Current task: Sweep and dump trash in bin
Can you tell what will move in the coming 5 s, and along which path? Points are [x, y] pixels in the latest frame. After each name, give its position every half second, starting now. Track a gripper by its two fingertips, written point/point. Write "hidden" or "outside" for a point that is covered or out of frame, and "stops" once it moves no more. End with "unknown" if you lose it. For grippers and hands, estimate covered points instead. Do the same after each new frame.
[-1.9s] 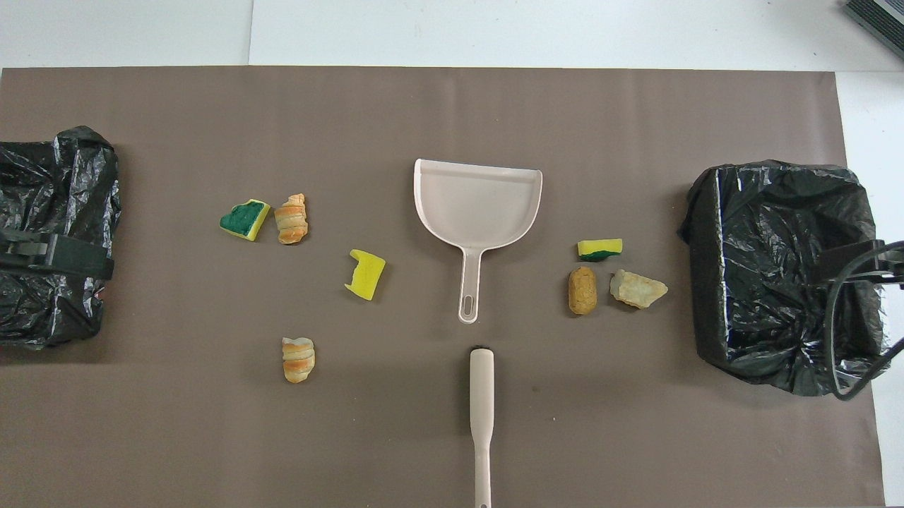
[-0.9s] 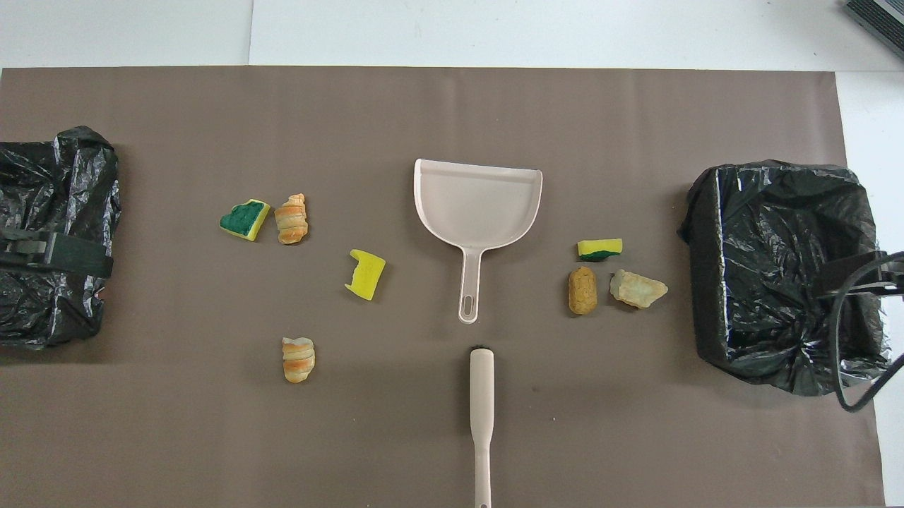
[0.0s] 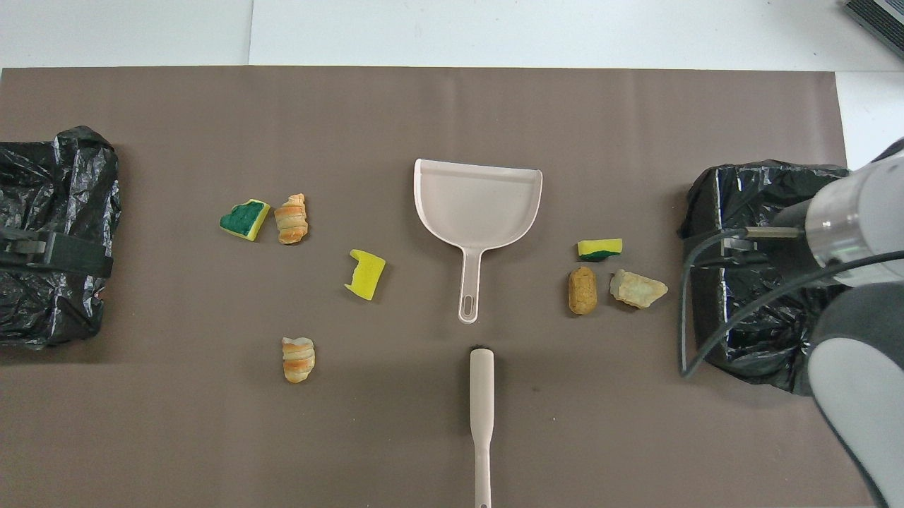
beige dustpan: [476, 217] [476, 217] [476, 217] [476, 217] [476, 217] [500, 190] [523, 173] [542, 183] [548, 193] [534, 209] [505, 240]
beige hand brush: [482, 430] [482, 430] [482, 430] [482, 430] [482, 430] [482, 430] [482, 430] [482, 430] [480, 430] [459, 425] [332, 341]
robot's left gripper: [103, 267]/[18, 263] [113, 268]/[27, 262] [201, 301]/[124, 285] [263, 354]/[195, 331] [336, 390]/[272, 368] [411, 442]/[351, 421] [486, 471]/[429, 457] [502, 480]/[451, 469] [485, 469]/[470, 467] [436, 442]/[421, 441] [334, 356]/[318, 357]
robot's right gripper: [746, 262]/[673, 256] [552, 251]/[495, 236] [482, 297]/[430, 290] [494, 292]/[442, 285] [488, 285]/[454, 280] [512, 252]/[494, 253] [593, 222]/[577, 232] [626, 213]/[617, 230] [613, 214]/[607, 231] [603, 220]/[598, 237] [568, 244]/[565, 261]

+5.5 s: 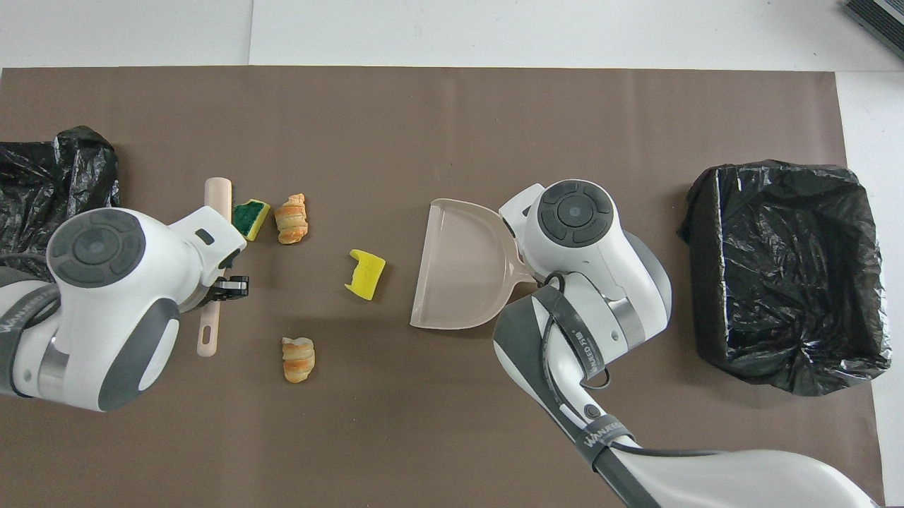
beige hand brush: [213, 264] [187, 237] [211, 242] [260, 264] [315, 287] [349, 310] [286, 340] [248, 395] [270, 412] [310, 393] [343, 353]
green-topped sponge piece: [244, 219] [247, 218] [254, 217] [302, 233] [355, 251] [397, 264] [405, 267] stops
striped croissant piece: [291, 219] [291, 219] [291, 219] [329, 220] [371, 222] [388, 228] stops
yellow sponge piece: [366, 274] [366, 274] [366, 274] [366, 274] [379, 284] [402, 298] stops
robot's left gripper: [223, 292]/[206, 293] [175, 253]/[159, 251] [212, 268]/[197, 265] [275, 298]/[261, 293] [343, 326]/[329, 323] [360, 343]/[345, 340] [291, 362]/[274, 361] [245, 424]/[228, 428] [291, 433]/[276, 441] [338, 407]/[326, 417] [372, 358]/[359, 367]

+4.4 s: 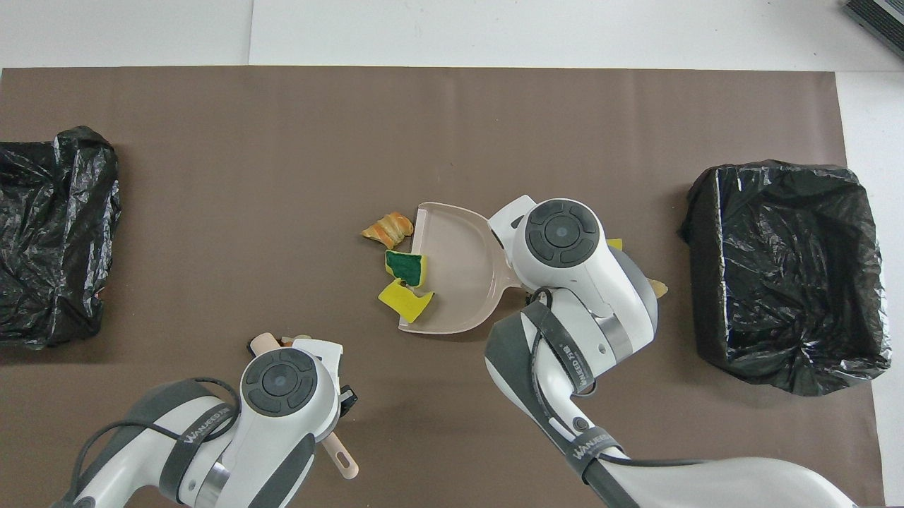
beige dustpan: [465, 271] [465, 271] [465, 271] [465, 271] [465, 271] [465, 271] [465, 271] [465, 271] [465, 271] [469, 268] [493, 251]
beige hand brush: [302, 404] [335, 357] [370, 338] [391, 327] [404, 320] [376, 282] [340, 249] [367, 282] [410, 328] [384, 332] [342, 356]
green-topped sponge piece: [405, 267] [405, 267] [419, 268] [427, 270] [439, 270] [445, 271] [445, 271] [456, 268] [479, 261] [482, 257] [508, 241]
striped croissant piece: [388, 229] [388, 229] [388, 229] [388, 229] [388, 229] [388, 229] [390, 228] [413, 239] [456, 264] [457, 261] [481, 244]
yellow sponge piece: [405, 301] [405, 301] [416, 304] [422, 306] [443, 306] [452, 306] [452, 306] [459, 302] [471, 295] [475, 291] [500, 276]
striped croissant piece: [301, 354] hidden hidden [397, 271] [407, 262] [403, 255] [393, 251] [393, 251] hidden [453, 310] [475, 294]
robot's left gripper: [330, 419]/[317, 429] [367, 365]/[355, 375] [394, 343]/[380, 349] [427, 352]/[413, 357] [430, 345]/[415, 348] [372, 288]/[357, 289] [341, 275]/[327, 274] [373, 319]/[360, 315] [420, 357]/[406, 353] [388, 349]/[373, 347] [346, 388]/[329, 387]
robot's right gripper: [536, 271]/[534, 288] [536, 271]/[534, 288] [536, 271]/[534, 288] [536, 271]/[534, 288] [536, 271]/[534, 288] [536, 271]/[534, 288] [536, 271]/[534, 288] [536, 271]/[534, 288] [536, 271]/[534, 289] [537, 271]/[535, 289] [570, 257]/[566, 275]

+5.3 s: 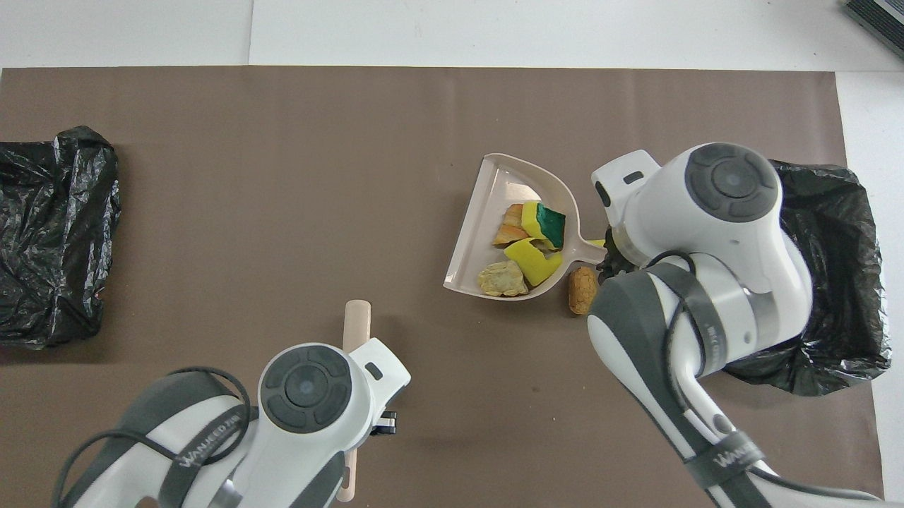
beige dustpan: [521, 233] [688, 223] [839, 253] [900, 266] [903, 275] [901, 276] [899, 276] [902, 277] [901, 275] [880, 256] [784, 213]
beige hand brush: [352, 398] [425, 465] stops
green-topped sponge piece: [544, 224] [716, 216] [871, 242] [903, 254] [886, 253] [883, 253] [879, 255] [833, 250] [764, 241] stops
striped croissant piece: [513, 226] [677, 213] [832, 242] [893, 257] [874, 262] [851, 263] [847, 265] [823, 265] [791, 263] [791, 264] hidden
yellow sponge piece: [533, 261] [701, 258] [859, 285] [903, 294] [892, 296] [881, 296] [878, 297] [858, 295] [826, 294] [807, 295] [780, 295]
striped croissant piece: [503, 279] [660, 273] [820, 304] [879, 319] [870, 323] [856, 324] [855, 324] [843, 323] [818, 319] stops
robot's left gripper: [376, 439]/[359, 439] [437, 503]/[421, 504] outside [436, 503]/[413, 502] [437, 452]/[380, 453] [363, 353]/[298, 350] [246, 306]/[168, 296] [159, 283]/[73, 275] [146, 274]/[63, 258] [143, 278]/[60, 261] [141, 281]/[57, 264]
robot's right gripper: [636, 242]/[629, 261] [797, 253]/[788, 274] outside outside outside outside outside outside outside outside [889, 257]/[870, 275]

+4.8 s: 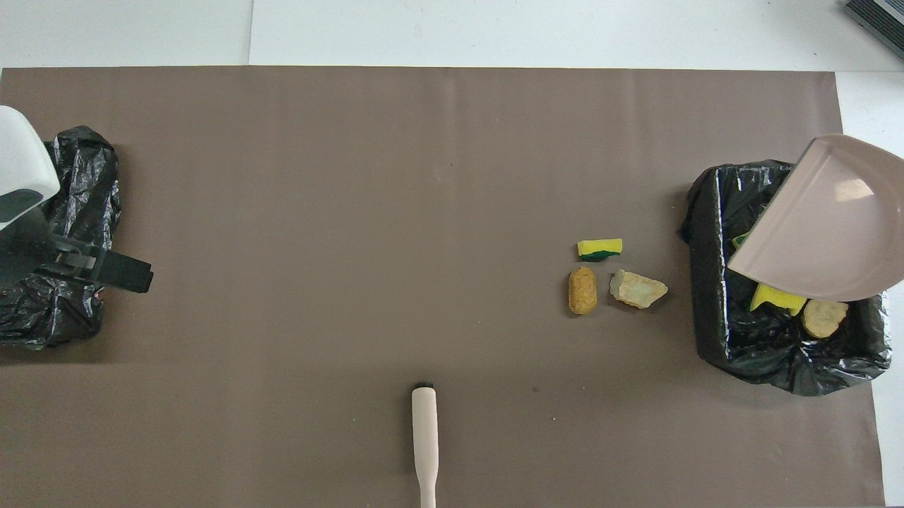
beige dustpan: [839, 227] [690, 188] [537, 199] [464, 218] [431, 226] [440, 213] stops
robot's left gripper: [143, 280]/[59, 263] [139, 281]/[56, 265] [139, 282]/[55, 266] [139, 282]/[55, 266] [139, 282]/[55, 266] [135, 284]/[51, 268] [132, 284]/[48, 269] [133, 286]/[48, 270] [133, 288]/[49, 272] [133, 288]/[49, 272] [150, 263]/[67, 246]
robot's right gripper: outside [747, 262]/[724, 272] [553, 267]/[533, 266] [444, 293]/[425, 291] [440, 280]/[421, 279] [451, 270]/[433, 270] [447, 269]/[429, 269] [477, 282]/[419, 284] [490, 382]/[425, 389] [478, 499]/[416, 504] outside

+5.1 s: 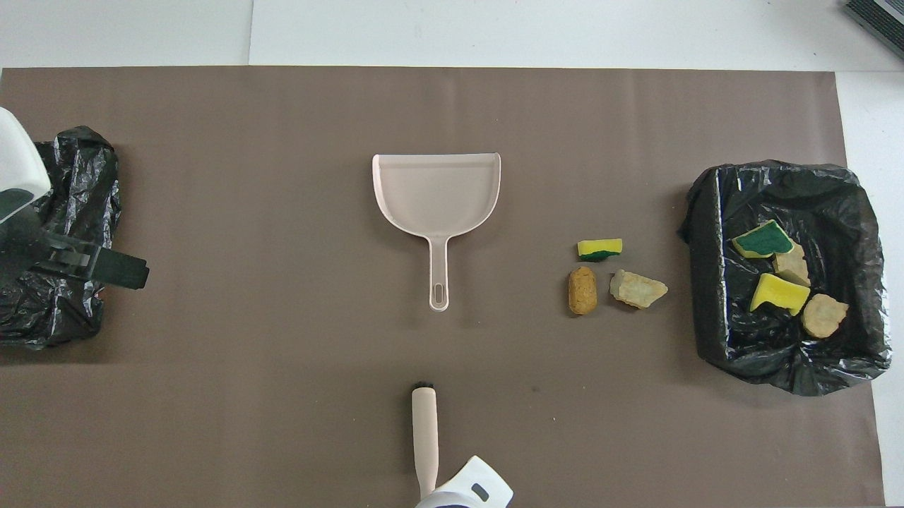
beige dustpan: [436, 212] [436, 212] [436, 212] [436, 212] [432, 216] [422, 227] [414, 247] [410, 280] [412, 301] [414, 312] [413, 313]
beige hand brush: [425, 467] [425, 467] [431, 467] [436, 463] [489, 434] [605, 370] [660, 334] [622, 339] [606, 332] [616, 324] [590, 347]
small yellow-green sponge strip: [599, 248] [599, 248] [599, 248] [599, 248] [599, 248] [599, 248] [593, 248] [577, 246] [568, 240] [570, 235] [578, 242]
brown nugget: [582, 291] [582, 291] [582, 291] [582, 291] [582, 291] [582, 291] [575, 291] [556, 291] [518, 299] [492, 306] [490, 306]
pale bread chunk: [637, 289] [637, 289] [637, 289] [637, 289] [637, 289] [637, 289] [626, 290] [597, 293] [557, 301] [530, 306] [527, 307]
robot's left gripper: [171, 255]/[91, 237] [320, 242]/[255, 226] [442, 260]/[387, 251] [461, 262]/[409, 256] [447, 259]/[422, 256] [428, 272]/[410, 268] [372, 308]/[358, 295] [348, 314]/[342, 297] [359, 331]/[353, 313] [350, 339]/[346, 321] [349, 339]/[345, 321]
robot's right gripper: outside outside outside outside [540, 501]/[523, 501] [638, 421]/[620, 422] [694, 367]/[678, 369] [659, 376]/[644, 380] [584, 382]/[569, 386] [657, 372]/[641, 375] [613, 393]/[599, 396]

